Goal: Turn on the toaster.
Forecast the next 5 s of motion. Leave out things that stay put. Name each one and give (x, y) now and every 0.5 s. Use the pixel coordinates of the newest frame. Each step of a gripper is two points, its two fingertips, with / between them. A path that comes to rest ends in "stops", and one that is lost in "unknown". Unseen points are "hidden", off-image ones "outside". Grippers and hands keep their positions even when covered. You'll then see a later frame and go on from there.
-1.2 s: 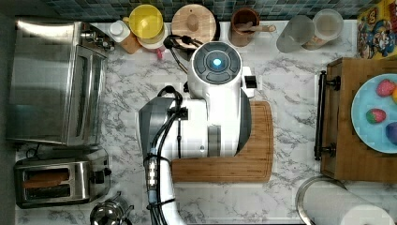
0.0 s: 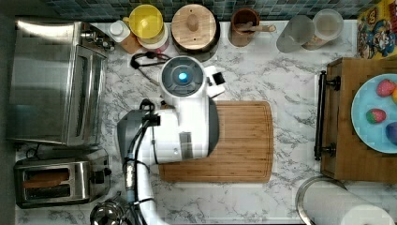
gripper: (188, 107)/(183, 105) (155, 134)/(149, 133) (131, 159)/(125, 159) (122, 166)/(116, 166) (107, 180)/(101, 181) (92, 186)/(86, 188) (99, 183)/(93, 184) (103, 176)/(97, 177) (105, 174)/(99, 174) (106, 174)/(101, 174) (109, 171)/(104, 171)

